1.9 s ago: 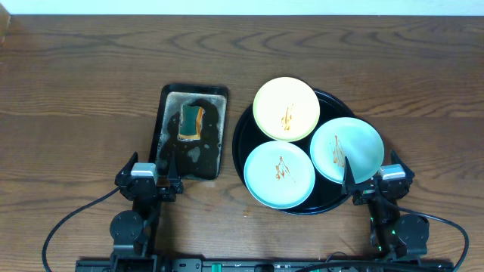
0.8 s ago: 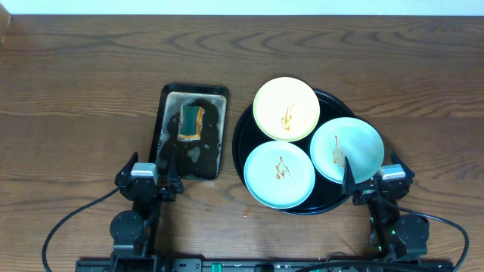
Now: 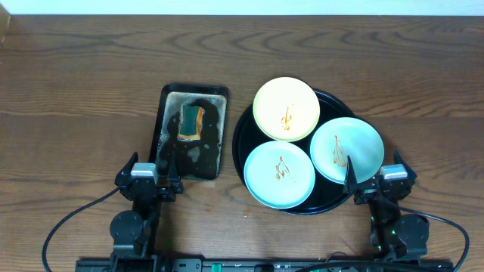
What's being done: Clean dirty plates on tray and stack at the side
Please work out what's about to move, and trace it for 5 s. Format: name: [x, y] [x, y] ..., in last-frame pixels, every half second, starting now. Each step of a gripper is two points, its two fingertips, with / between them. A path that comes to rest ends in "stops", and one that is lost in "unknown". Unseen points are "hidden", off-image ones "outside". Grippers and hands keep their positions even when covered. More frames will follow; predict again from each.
green and orange sponge: [191, 122] [191, 122] [191, 122] [191, 122] [191, 122] [191, 122] [191, 122] [191, 122] [191, 122] [189, 108] [189, 110]
robot's left gripper: [139, 154]/[174, 155] [141, 158]/[176, 158] [143, 149]/[177, 150] [144, 142]/[178, 142] [144, 126]/[178, 124] [157, 105]/[186, 103] [182, 123]/[204, 123] [183, 124]/[200, 124] [191, 125]/[192, 125] [186, 114]/[188, 114] [185, 118]/[187, 118]
robot's right gripper: [350, 157]/[393, 152] [351, 157]/[394, 154] [353, 155]/[395, 153] [349, 141]/[390, 138] [344, 140]/[385, 136] [344, 140]/[384, 136] [344, 141]/[384, 137] [344, 141]/[384, 137] [347, 142]/[387, 141] [368, 141]/[406, 149] [375, 152]/[390, 156]

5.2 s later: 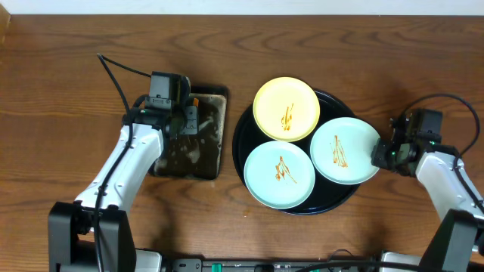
green and orange sponge: [188, 110] [188, 110] [189, 91] [187, 83] [202, 111] [212, 122] [215, 115] hidden hidden hidden [221, 119]
rectangular tray of soapy water: [189, 132] [189, 132] [189, 132] [189, 132] [190, 132] [193, 132] [197, 133] stops
robot's left gripper: [185, 118]/[187, 118] [185, 119]/[187, 119] [187, 99]/[188, 99] [184, 87]/[185, 87] [196, 119]/[197, 119] [222, 136]/[223, 136] [221, 127]/[223, 127] [207, 107]/[209, 107] [201, 92]/[203, 92] [211, 120]/[212, 120] [219, 123]/[220, 123]

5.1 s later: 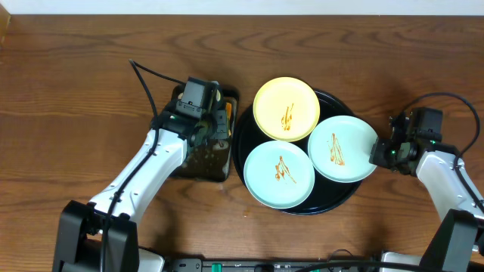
green and orange sponge: [221, 119] [221, 119] [257, 97] [317, 122] [348, 151] [355, 160] [337, 146] [327, 143] [315, 142] [272, 116] [211, 101]
pale green plate: [343, 149] [343, 149] [344, 149] [343, 150] [343, 150] [344, 150] [343, 150] [342, 152] [341, 154] [346, 149] [359, 139]
robot's left gripper: [219, 123]/[220, 123] [220, 123]/[222, 123] [254, 101]/[256, 102] [313, 123]/[315, 124] [345, 153]/[346, 153] [349, 160]/[350, 160] [334, 147]/[335, 148] [320, 140]/[322, 140] [313, 144]/[314, 144] [262, 112]/[264, 113] [203, 101]/[204, 101]
robot's right gripper: [378, 154]/[378, 154] [378, 154]/[378, 154] [378, 155]/[378, 155] [378, 156]/[378, 156] [378, 156]/[378, 156] [377, 156]/[377, 156] [377, 158]/[377, 158] [376, 158]/[376, 158] [377, 159]/[377, 159] [380, 157]/[380, 157] [400, 142]/[400, 142]

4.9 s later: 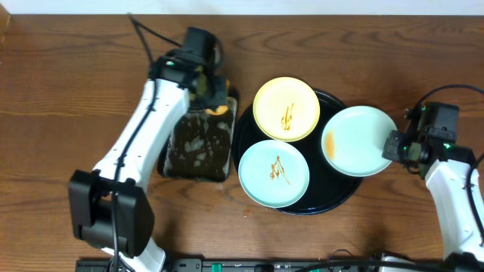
green and orange sponge: [216, 98] [196, 110] [183, 120] [184, 124] [187, 125] [191, 127] [192, 129] [192, 129] [192, 129] [192, 129] [204, 126]
pale green plate: [359, 141] [357, 134] [341, 120] [347, 113] [374, 112] [403, 122] [411, 132] stops
robot's left gripper: [214, 99]/[215, 99] [192, 112]/[193, 112] [179, 122]/[180, 122] [182, 126]/[183, 126] [182, 127]/[183, 127] [192, 130]/[194, 130] stops
robot's right gripper: [396, 146]/[396, 146] [396, 129]/[396, 129] [369, 108]/[369, 108] [372, 104]/[372, 104] [414, 114]/[414, 114] [442, 139]/[442, 139] [441, 143]/[449, 150] [392, 120]/[420, 140] [326, 148]/[345, 152] [301, 176]/[311, 177] [310, 177]/[310, 177]

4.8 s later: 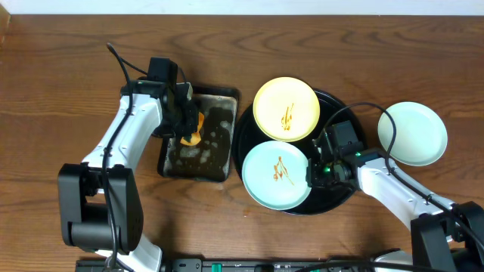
green and orange sponge: [192, 129] [227, 119] [269, 152] [290, 170] [293, 178] [284, 169] [280, 162] [284, 162] [288, 162] [273, 154] [253, 144]
yellow plate: [286, 109] [286, 109] [286, 109] [286, 109] [286, 109] [291, 106] stops
robot's left gripper: [190, 130]/[191, 130] [222, 122]/[224, 122] [278, 156]/[279, 156] [292, 171]/[293, 171] [293, 181]/[294, 182] [285, 176]/[286, 176] [263, 156]/[264, 156] [273, 148]/[274, 148] [288, 160]/[290, 161] [277, 159]/[278, 159] [251, 159]/[252, 159]

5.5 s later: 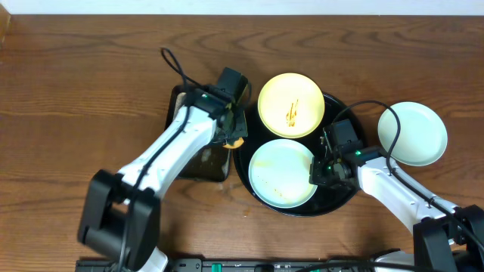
green and orange sponge: [234, 134] [210, 129] [196, 127] stops
light blue plate: [283, 173] [281, 172] [285, 167] [304, 154] [303, 160] [299, 153] [296, 149] [303, 147] [303, 149] [310, 144] [318, 139]
robot's left gripper: [230, 133]/[231, 133] [197, 126]/[198, 125] [191, 126]/[192, 125] stops
robot's right gripper: [318, 177]/[318, 177] [317, 173]/[317, 173] [314, 166]/[314, 166] [343, 146]/[343, 146] [341, 156]/[341, 156] [335, 152]/[335, 152] [329, 149]/[329, 149] [342, 143]/[342, 143] [342, 149]/[342, 149] [339, 148]/[339, 148] [347, 127]/[347, 127]

